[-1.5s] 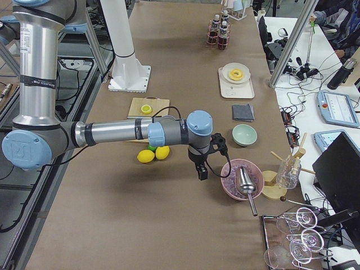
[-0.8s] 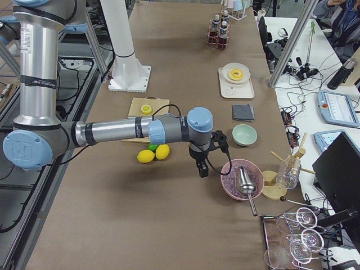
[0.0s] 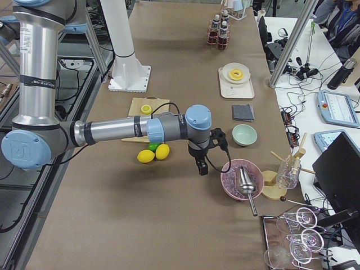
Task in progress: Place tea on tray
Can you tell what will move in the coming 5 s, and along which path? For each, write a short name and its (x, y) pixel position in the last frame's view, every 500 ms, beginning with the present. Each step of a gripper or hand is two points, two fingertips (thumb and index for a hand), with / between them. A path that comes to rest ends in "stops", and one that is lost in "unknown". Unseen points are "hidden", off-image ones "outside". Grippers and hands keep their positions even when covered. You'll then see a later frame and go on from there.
tea bottle with white cap: (214, 30) (214, 30) (214, 30) (214, 30) (214, 30) (214, 30) (214, 30) (214, 30) (214, 29) (206, 34) (199, 38)
hand on the left: outside outside outside outside (332, 3)/(335, 1) (332, 3)/(336, 1) (333, 3)/(338, 1) (333, 3)/(338, 1) (333, 3)/(337, 1) (327, 7)/(329, 6) (321, 11)/(320, 11)
robot's left gripper: outside outside outside/(199, 2) (208, 4)/(205, 9) (216, 12)/(213, 17) (218, 15)/(215, 20) (217, 19)/(216, 22) (217, 19)/(216, 22) (218, 14)/(217, 16) (215, 1)/(214, 2) (207, 5)/(206, 7)

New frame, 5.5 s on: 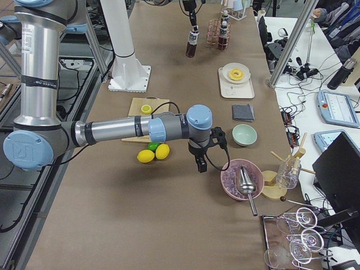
tea bottle with white cap: (192, 43) (190, 52) (187, 61) (184, 69) stops
hand on the left: (316, 15)/(312, 16) (319, 20)/(316, 21) (322, 25)/(319, 27) (326, 29)/(323, 32) (326, 30)/(324, 32) (327, 31)/(325, 33) (326, 25)/(328, 29) (320, 23)/(319, 27) (313, 22)/(309, 25) stops
robot's left gripper: (196, 30)/(195, 32) (189, 52)/(189, 54) (187, 57)/(187, 60) (187, 57)/(187, 60) (187, 56)/(187, 59) (189, 48)/(189, 55) (199, 30)/(197, 37) (205, 15)/(202, 20) (203, 9)/(200, 14) (202, 6)/(199, 11) (203, 5)/(200, 10)
robot's right gripper: (195, 152)/(201, 170) (195, 152)/(201, 170) (194, 152)/(200, 169) (194, 151)/(201, 169) (194, 150)/(200, 168) (199, 138)/(204, 155) (198, 100)/(200, 115) (187, 72)/(186, 84) (177, 56)/(177, 66) (178, 50)/(177, 60) (181, 52)/(181, 60)

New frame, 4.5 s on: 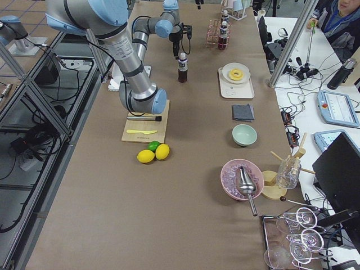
tea bottle with white cap: (183, 68) (183, 68) (183, 68) (189, 66) (204, 70) (222, 76) (237, 82) (239, 82) stops
robot's left gripper: (202, 6)/(199, 11) (203, 5)/(200, 10) (203, 5)/(200, 10) (203, 6)/(200, 11) (204, 6)/(200, 11) (203, 6)/(200, 10) (203, 6)/(200, 10) (203, 6)/(200, 10) (203, 5)/(200, 10) (203, 5)/(200, 10) outside
robot's right gripper: (178, 50)/(177, 60) (181, 52)/(181, 60) (183, 55)/(182, 59) (189, 53)/(189, 56) (215, 59)/(216, 62) (237, 67)/(237, 70) (243, 66)/(244, 69) (245, 66)/(246, 70) (245, 65)/(247, 70) (243, 62)/(245, 72) (231, 71)/(235, 83)

